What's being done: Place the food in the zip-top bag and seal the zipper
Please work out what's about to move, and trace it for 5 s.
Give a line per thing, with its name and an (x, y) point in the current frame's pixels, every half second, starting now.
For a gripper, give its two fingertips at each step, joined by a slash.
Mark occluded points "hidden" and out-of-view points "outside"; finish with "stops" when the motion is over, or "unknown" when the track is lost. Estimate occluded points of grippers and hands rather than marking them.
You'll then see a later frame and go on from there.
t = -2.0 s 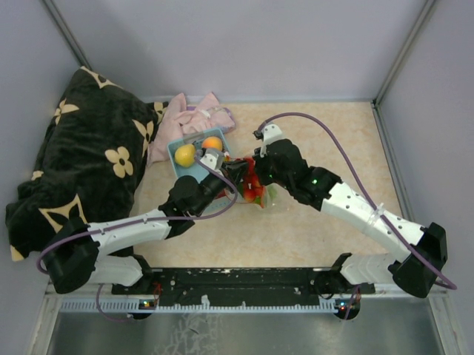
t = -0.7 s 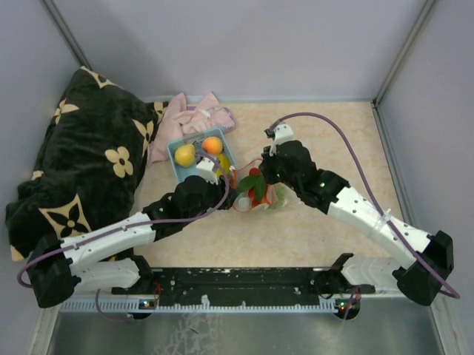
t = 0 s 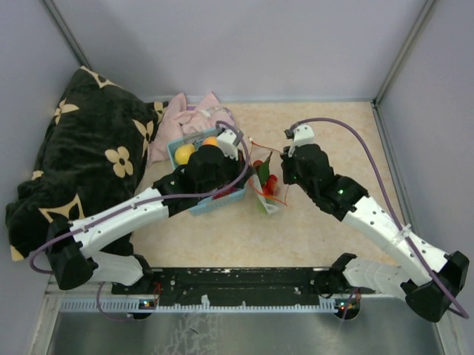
clear zip-top bag with orange zipper: (267, 177) (276, 173) (285, 168) (292, 174) (297, 179) (301, 180) (308, 180) (309, 180) (307, 180) stops
red berry cluster with green leaves: (266, 176) (276, 171) (287, 167) (296, 170) (300, 175) (301, 179) (308, 178) (308, 177) (305, 177) stops
green grape bunch: (266, 203) (277, 200) (287, 196) (300, 198) (308, 200) (310, 200) (318, 199) stops
red grape bunch: (224, 189) (224, 189) (224, 189) (224, 189) (224, 189) (224, 189) (224, 189) (224, 189) (224, 190) (219, 191) (206, 194)
robot's left gripper: (255, 170)/(255, 170) (265, 167)/(265, 167) (267, 159)/(267, 159) (275, 162)/(275, 162) (262, 166)/(270, 170) (217, 165)/(238, 168) (195, 168)/(219, 170) (200, 175)/(223, 177) (213, 181)/(233, 183) (211, 189)/(227, 190) (193, 195)/(209, 194)
robot's right gripper: (283, 164)/(283, 164) (296, 173)/(300, 171) (310, 160)/(311, 160) (322, 156)/(323, 156) (318, 156)/(319, 156) (318, 154)/(319, 154) (330, 150)/(330, 150) (332, 148)/(332, 148) (320, 152)/(321, 151) (318, 152)/(319, 152) (316, 152)/(317, 152)

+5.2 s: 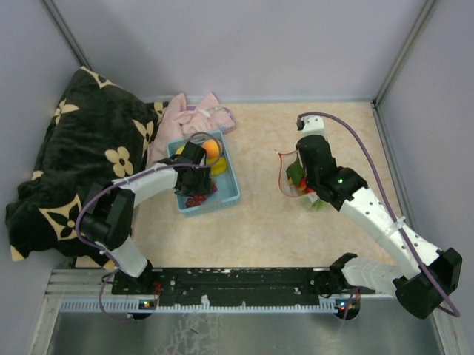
clear zip-top bag with orange zipper: (304, 180) (304, 180) (304, 180) (304, 180) (303, 181) (301, 181) (300, 181) (299, 182) (298, 183) stops
red berry cluster with green leaves: (302, 177) (302, 178) (301, 179) (301, 179) (300, 179) (299, 180) (299, 180) (298, 180) (298, 181) (297, 183) (294, 184)
red grape bunch: (201, 195) (204, 194) (205, 194) (207, 193) (210, 184) (212, 175) (219, 172) (232, 172) (263, 174) (284, 176) (284, 179)
robot's left gripper: (194, 195)/(210, 194) (204, 188)/(219, 187) (207, 189)/(213, 188) (207, 183)/(211, 183) (207, 178)/(209, 178) (209, 164)/(210, 165) (213, 162)/(213, 162) (233, 162)/(233, 162) (266, 161)/(266, 161) (285, 162)/(285, 162) (285, 167)/(285, 167)
robot's right gripper: (316, 152)/(317, 152) (316, 153)/(317, 153) (315, 154)/(316, 153) (315, 156)/(316, 156) (314, 157)/(314, 156) (310, 156)/(311, 156) (308, 156)/(309, 156) (305, 157)/(306, 157) (300, 159)/(301, 158) stops

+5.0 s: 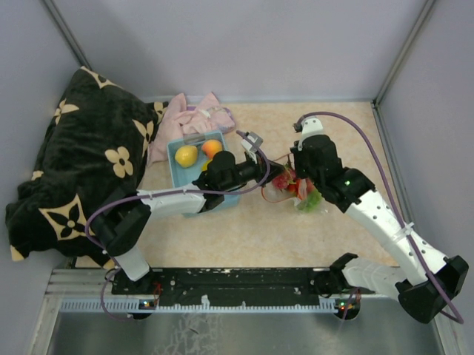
clear zip-top bag with orange zipper: (295, 185) (293, 186) (293, 185) (294, 185) (291, 180) (285, 172) (287, 177) (291, 178) (294, 179) (302, 181) (306, 182)
red berry cluster with green leaves: (294, 184) (291, 185) (291, 184) (292, 183) (289, 179) (284, 172) (286, 176) (291, 176) (294, 177) (299, 178) (303, 179)
green grape bunch: (309, 200) (306, 200) (307, 200) (308, 200) (300, 199) (285, 198) (286, 203) (294, 203) (299, 203) (309, 202) (315, 202)
red grape bunch: (284, 178) (286, 186) (293, 189) (298, 191) (293, 189) (286, 188) (289, 193) (295, 192) (299, 193) (303, 194) (310, 195)
robot's left gripper: (285, 168)/(285, 168) (289, 168)/(292, 171) (279, 165)/(288, 174) (258, 177)/(268, 182) (264, 186)/(264, 186) (272, 166)/(272, 166) (274, 168)/(274, 168) (272, 166)/(273, 166) (264, 166)/(272, 168) (223, 159)/(236, 159) (210, 165)/(223, 164)
robot's right gripper: (297, 159)/(298, 159) (298, 159)/(298, 159) (298, 159)/(299, 159) (299, 159)/(299, 159) (301, 159)/(302, 158) (317, 157)/(318, 156) (321, 161)/(322, 161) (320, 158)/(321, 158) (322, 157)/(323, 157) (324, 156)/(324, 156) (326, 154)/(327, 154)

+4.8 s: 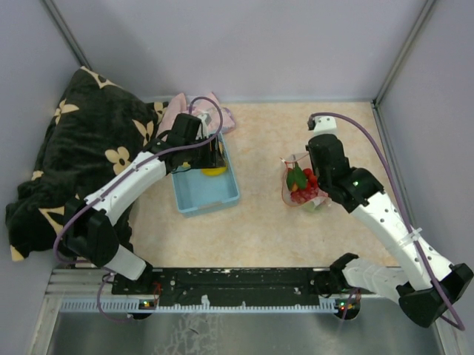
red grape bunch: (305, 195) (316, 195) (322, 196) (316, 198) stops
yellow starfruit: (214, 166) (214, 166) (214, 166) (214, 166) (215, 166) (215, 167) (216, 175) (218, 184) (219, 189) stops
robot's left gripper: (212, 165)/(224, 164) (205, 168)/(218, 167) (206, 169)/(219, 170) (204, 162)/(217, 168) (210, 160)/(222, 169) (211, 159)/(223, 169) (209, 174)/(224, 184) (212, 171)/(227, 183) (218, 183)/(230, 193) (219, 185)/(228, 191) (215, 179)/(224, 183)
robot's right gripper: (325, 155)/(326, 155) (338, 147)/(339, 146) (324, 154)/(325, 153) (316, 155)/(317, 155) stops

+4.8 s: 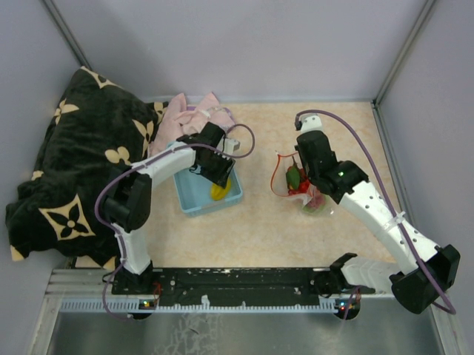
clear zip-top bag with orange zipper: (301, 183) (301, 183) (301, 183) (301, 183) (301, 183) (301, 183) (301, 183) (301, 183) (298, 185) (293, 187) (291, 187)
red grape bunch: (315, 198) (315, 198) (315, 198) (315, 198) (315, 198) (315, 198) (315, 198) (315, 198) (312, 198) (305, 200) (303, 200)
yellow starfruit: (220, 189) (219, 188) (218, 188) (215, 186) (213, 186) (212, 178) (234, 169) (268, 176) (283, 176) (284, 176) (284, 187)
robot's left gripper: (217, 182)/(225, 187) (215, 179)/(224, 183) (212, 185)/(225, 189) (213, 185)/(227, 188) (210, 185)/(223, 189) (210, 176)/(223, 179) (233, 165)/(245, 167) (269, 174)/(279, 175) (285, 177)/(296, 176) (283, 171)/(294, 170) (281, 174)/(297, 173)
robot's right gripper: (314, 157)/(315, 157) (313, 157)/(314, 157) (313, 157)/(314, 157) (313, 158)/(314, 157) (313, 158)/(314, 157) (313, 158)/(313, 157) (311, 158)/(312, 158) (310, 158)/(311, 158) (308, 159)/(309, 158) (299, 161)/(300, 161) (296, 163)/(296, 162)

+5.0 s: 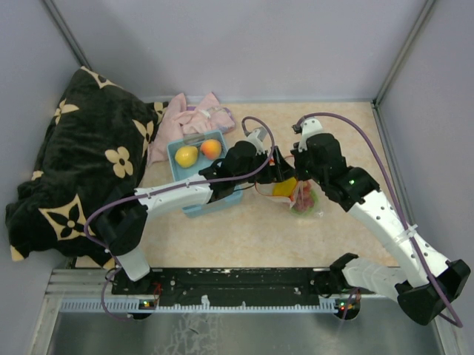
yellow pear: (187, 156) hidden hidden hidden (187, 156) (189, 157) (190, 158) (192, 159) (195, 160) (211, 166) (229, 173)
robot's left gripper: (281, 174)/(297, 172) (272, 169)/(289, 169) (245, 165)/(265, 168) (199, 155)/(221, 157) (184, 149)/(205, 154) (180, 150)/(199, 157) (182, 155)/(200, 162) (184, 158)/(202, 164) (187, 160)/(206, 164) (194, 170)/(212, 170) (210, 170)/(226, 171)
robot's right gripper: (296, 163)/(296, 162) (300, 161)/(301, 161) (304, 160)/(305, 160) (304, 160)/(305, 160) (305, 160)/(306, 160) (306, 160)/(306, 160) (306, 160)/(307, 160) (306, 160)/(306, 160) (305, 160)/(306, 160) (303, 161)/(304, 161) (298, 161)/(299, 161)

